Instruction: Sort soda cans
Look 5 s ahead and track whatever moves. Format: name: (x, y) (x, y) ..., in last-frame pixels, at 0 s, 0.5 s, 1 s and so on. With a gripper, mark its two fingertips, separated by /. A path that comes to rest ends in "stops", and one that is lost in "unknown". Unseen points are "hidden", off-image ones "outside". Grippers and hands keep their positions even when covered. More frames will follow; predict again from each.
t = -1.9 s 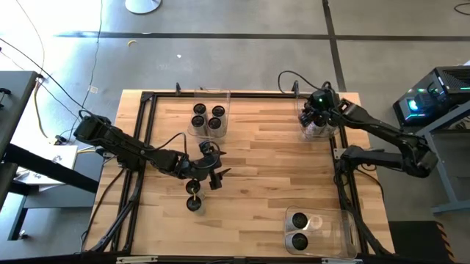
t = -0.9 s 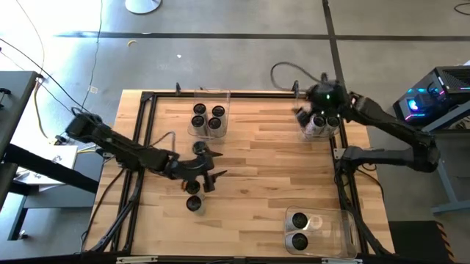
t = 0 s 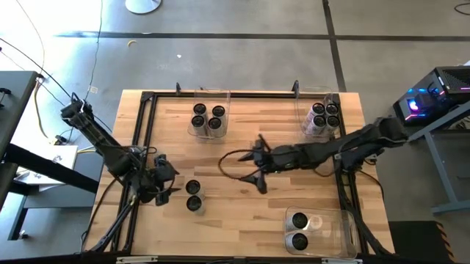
silver soda can with black top: (195, 189) (201, 188) (203, 188) (203, 189) (203, 190) (204, 190) (205, 188) (206, 186) (207, 188) (207, 188) (236, 186)
robot's left gripper: (179, 174)/(181, 188) (192, 172)/(195, 186) (201, 161)/(206, 174) (189, 151)/(195, 165) (187, 165)/(189, 180) (191, 173)/(194, 187) (193, 173)/(196, 187) (196, 172)/(200, 186) (196, 173)/(200, 187) (197, 160)/(202, 174) (196, 158)/(202, 172)
robot's right gripper: (238, 179)/(238, 161) (221, 185)/(222, 168) (208, 190)/(208, 172) (200, 190)/(199, 172) (200, 194)/(199, 176) (201, 194)/(199, 176) (199, 196)/(199, 178) (199, 194)/(198, 176) (201, 194)/(200, 175) (205, 196)/(203, 179) (203, 186)/(204, 174)

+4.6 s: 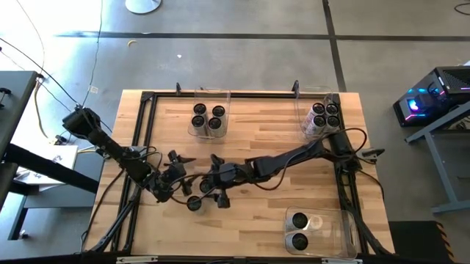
silver soda can with black top: (207, 188) (244, 186) (280, 183) (312, 188) (321, 209) (318, 217) (314, 218) (305, 210) (300, 211) (303, 214) (304, 214)
silver soda can with black top: (297, 221) (297, 221) (297, 221) (297, 221) (297, 221) (297, 221) (295, 221) (286, 218) stops
clear plastic bin: (319, 232) (319, 232) (319, 232) (319, 232) (319, 232) (319, 232) (318, 231) (312, 224) stops
robot's right gripper: (204, 197)/(203, 180) (204, 181)/(207, 169) (263, 160)/(271, 148) (309, 189)/(314, 176) (318, 206)/(323, 194) (311, 223)/(315, 211) (309, 227)/(313, 213) (299, 213)/(305, 201) (293, 214)/(300, 202) (295, 219)/(303, 205) (298, 215)/(306, 201)

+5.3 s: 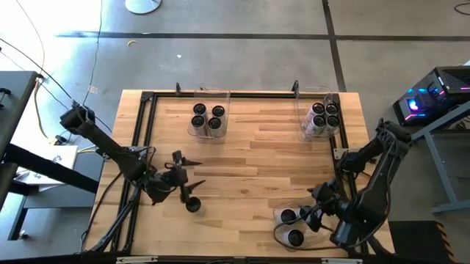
silver soda can with black top: (195, 206) (195, 206) (197, 205) (202, 201) (207, 197) (214, 191) (261, 191) (304, 203) (319, 220) (312, 233) (311, 234)
robot's left gripper: (202, 164)/(206, 180) (186, 173)/(186, 190) (175, 195)/(175, 210) (191, 196)/(192, 210) (198, 189)/(202, 202) (199, 190)/(202, 204) (198, 192)/(201, 206) (201, 187)/(204, 200) (204, 185)/(208, 197) stops
robot's right gripper: (298, 205)/(307, 191) (267, 209)/(270, 190) (220, 208)/(217, 190) (203, 208)/(200, 191) (199, 208)/(196, 191) (201, 201)/(200, 189) (240, 188)/(242, 174) (303, 199)/(306, 184) (310, 231)/(311, 216) (301, 238)/(304, 224) (299, 237)/(303, 224)

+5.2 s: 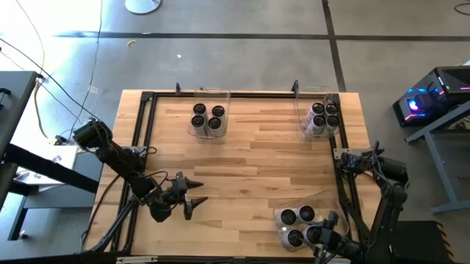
silver soda can with black top: (311, 235) (311, 230) (313, 229) (314, 228) (311, 227) (309, 225) (309, 225) (308, 224) (304, 222) (287, 213) (269, 204)
robot's left gripper: (204, 185)/(208, 198) (204, 185)/(208, 198) (204, 185)/(208, 198) (204, 185)/(208, 198) (210, 191)/(212, 206) (215, 188)/(217, 204) (233, 195)/(228, 212) (238, 189)/(232, 206) (238, 192)/(232, 208) (237, 189)/(232, 206) (221, 177)/(218, 194)
robot's right gripper: (299, 237)/(303, 224) (299, 230)/(305, 218) (302, 228)/(308, 215) (304, 228)/(309, 216) (299, 229)/(304, 217) (297, 226)/(303, 214) (300, 226)/(306, 214) (297, 220)/(304, 209) (297, 223)/(304, 212) (297, 228)/(303, 214) (284, 220)/(288, 203)

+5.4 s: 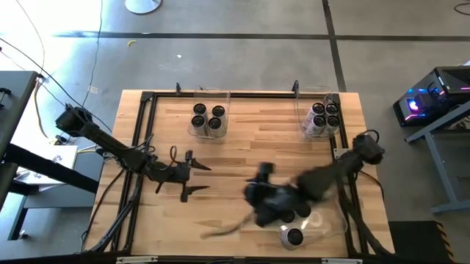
silver soda can with black top: (255, 197) (240, 189) stops
robot's right gripper: (245, 196)/(247, 181) (220, 195)/(219, 182) (225, 192)/(226, 179) (226, 194)/(227, 179) (229, 189)/(231, 173) (279, 185)/(282, 168) (314, 200)/(317, 188) (306, 198)/(307, 190) (313, 191)/(314, 182) (311, 196)/(310, 188) (307, 194)/(307, 193)

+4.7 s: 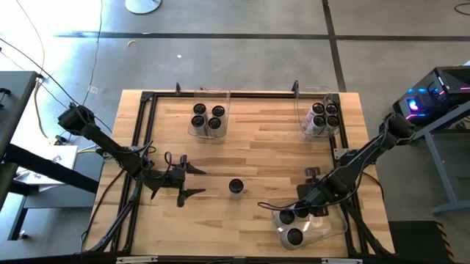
silver soda can with black top: (300, 211) (296, 208) (288, 199) (281, 189) stops
silver soda can with black top: (284, 217) (280, 212) (272, 200) (266, 189) stops
silver soda can with black top: (292, 237) (287, 231) (275, 217) (267, 208) stops
clear plastic bin: (309, 221) (305, 216) (295, 205) (289, 197) stops
robot's left gripper: (206, 174)/(206, 190) (206, 174)/(206, 190) (206, 174)/(206, 190) (206, 174)/(206, 190) (206, 174)/(206, 190) (205, 178)/(205, 194) (218, 177)/(219, 192) (233, 180)/(233, 198) (237, 180)/(238, 197) (241, 180)/(241, 197) (241, 184)/(241, 197)
robot's right gripper: (309, 197)/(308, 190) (306, 193)/(306, 193) (299, 183)/(299, 183) (294, 179)/(294, 178) (292, 182)/(292, 175) (297, 178)/(297, 171) (278, 179)/(281, 171) (257, 183)/(260, 168) (245, 183)/(249, 169) (239, 187)/(242, 172) (236, 192)/(237, 177)

